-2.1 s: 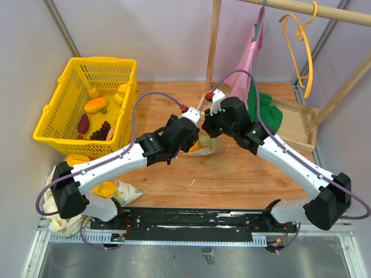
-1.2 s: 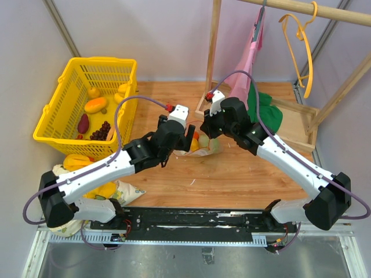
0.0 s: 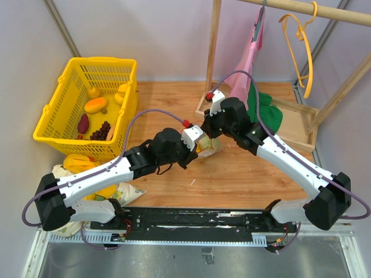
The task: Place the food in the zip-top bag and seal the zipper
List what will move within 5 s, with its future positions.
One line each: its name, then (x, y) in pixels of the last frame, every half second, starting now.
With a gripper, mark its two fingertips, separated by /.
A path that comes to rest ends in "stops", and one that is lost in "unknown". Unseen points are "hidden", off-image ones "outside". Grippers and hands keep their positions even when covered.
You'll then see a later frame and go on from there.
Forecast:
clear zip-top bag with red zipper: (202, 142) (200, 149) (199, 152) (198, 154) (199, 153) (200, 149) (201, 146) (202, 143) stops
green cabbage: (209, 144) (207, 156) (205, 162) (205, 166) (206, 166) (206, 160) (207, 156) (211, 153) (213, 152) stops
yellow-orange fruit: (194, 148) (189, 157) (188, 159) (187, 162) (186, 163) hidden hidden hidden (195, 150) stops
robot's left gripper: (198, 156)/(198, 156) (200, 150)/(200, 150) (198, 145)/(198, 145) (199, 147)/(199, 147) (200, 145)/(200, 145) (200, 143)/(200, 143) (198, 144)/(198, 144) (191, 136)/(201, 145) (155, 104)/(175, 109) (114, 85)/(133, 76) (110, 95)/(120, 80)
robot's right gripper: (201, 127)/(202, 127) (206, 127)/(206, 127) (208, 127)/(208, 126) (208, 122)/(209, 121) (205, 125)/(205, 125) (209, 122)/(209, 122) (208, 121)/(209, 121) (207, 121)/(208, 121) (207, 121)/(208, 121) (210, 120)/(210, 120) (211, 118)/(211, 118)

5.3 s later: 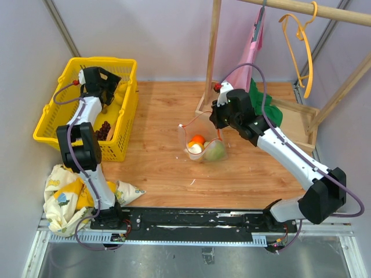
yellow mango: (121, 100) (121, 100) (121, 100) (121, 100) (121, 100) (120, 101) (119, 104) (117, 106) (116, 107) (115, 109) (112, 104)
robot's left gripper: (113, 94)/(119, 78) (120, 98)/(125, 83) (120, 93)/(123, 86) (110, 85)/(114, 76) (111, 100)/(120, 87) (105, 106)/(115, 94) (102, 111)/(114, 101) (105, 100)/(118, 93) (109, 110)/(121, 101) (111, 109)/(120, 102) (108, 104)/(118, 97)

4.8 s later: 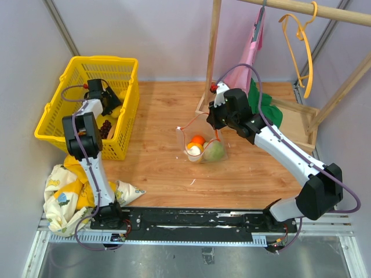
yellow mango: (114, 110) (113, 98) (121, 89) (149, 94) (178, 113) (194, 124) (195, 131) (195, 135) (197, 137) (199, 138) (199, 139)
robot's left gripper: (111, 111)/(120, 104) (106, 99)/(116, 91) (114, 90)/(125, 85) (146, 94)/(158, 97) (179, 112)/(188, 123) (196, 120)/(204, 133) (194, 127)/(202, 139) (193, 131)/(202, 142) (195, 130)/(206, 143) (185, 124)/(199, 133) (176, 138)/(186, 140)

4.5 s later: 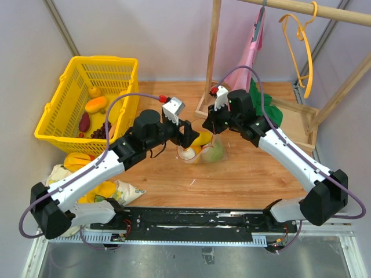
green cabbage: (213, 152) (213, 152) (212, 152) (207, 151) (205, 150) (211, 148) (215, 148) stops
yellow-orange fruit: (194, 151) (194, 152) (192, 151) (189, 145) (187, 142) (194, 149) (198, 151) stops
white garlic bulb: (188, 154) (189, 155) (189, 155) (188, 150) (188, 147) (198, 155) (200, 157) (204, 159) (201, 158) stops
robot's left gripper: (185, 124)/(199, 133) (176, 138)/(186, 140) (180, 143)/(180, 143) (175, 126)/(175, 126) (173, 130)/(174, 130) (161, 121)/(178, 124) (117, 94)/(141, 91) (91, 96)/(112, 89) (86, 103)/(106, 101) (84, 106)/(103, 107) (93, 108)/(110, 109)

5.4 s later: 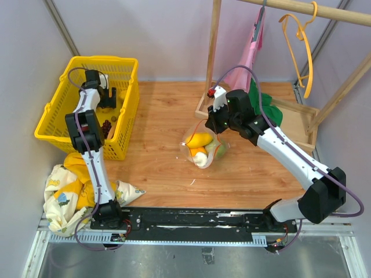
orange mango: hidden hidden (104, 92) (100, 87) (102, 86) (137, 97) (171, 120) (194, 137) (202, 144) (203, 148) (201, 152)
robot's left gripper: (97, 108)/(113, 107) (104, 106)/(116, 105) (104, 102)/(116, 100) (97, 95)/(111, 92) (100, 95)/(114, 92) (135, 101)/(149, 103) (168, 122)/(179, 130) (189, 144)/(198, 156) (192, 144)/(203, 155) stops

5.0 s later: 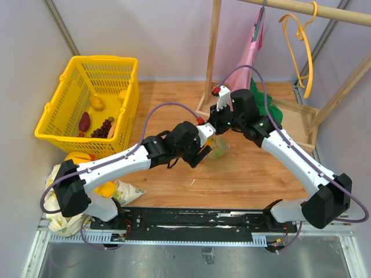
clear zip-top bag with red zipper: (203, 144) (203, 144) (204, 144) (202, 143) (200, 142) (185, 139) (187, 139) (190, 139) (192, 136) stops
yellow mango: (202, 138) (202, 137) (201, 137) (199, 136) (196, 134) (182, 133) (186, 133) (190, 133) (194, 130) (198, 130) (202, 130)
orange mango: (201, 152) (198, 153) (199, 153) (200, 150) (200, 146) (190, 144) (193, 146) (196, 147) stops
green cabbage: (216, 148) (216, 148) (216, 148) (214, 151) (210, 155) (181, 155) (186, 156) (191, 157) (195, 154) (197, 155) (198, 156)
red-orange round fruit: hidden hidden hidden hidden (187, 140) hidden hidden hidden (184, 129) (188, 130) (192, 131)
yellow-orange fruit: hidden hidden hidden hidden (187, 151) (167, 142) (171, 142) (175, 142) (179, 139) (182, 138) (185, 137)
robot's left gripper: (192, 146)/(202, 158) (192, 140)/(205, 154) (184, 144)/(194, 151) (185, 155)/(192, 157) (187, 152)/(187, 152) (177, 119)/(177, 119) (175, 117)/(175, 117) (178, 122)/(178, 122) (179, 122)/(179, 122) (180, 120)/(181, 120) (167, 114)/(182, 117)
robot's right gripper: (204, 126)/(204, 126) (204, 126)/(204, 126) (206, 125)/(206, 125) (206, 124)/(206, 124) (206, 124)/(206, 124) (202, 130)/(202, 130) (208, 126)/(208, 126) (200, 128)/(205, 124) (202, 117)/(202, 116) (207, 116)/(207, 116) (207, 117)/(207, 117)

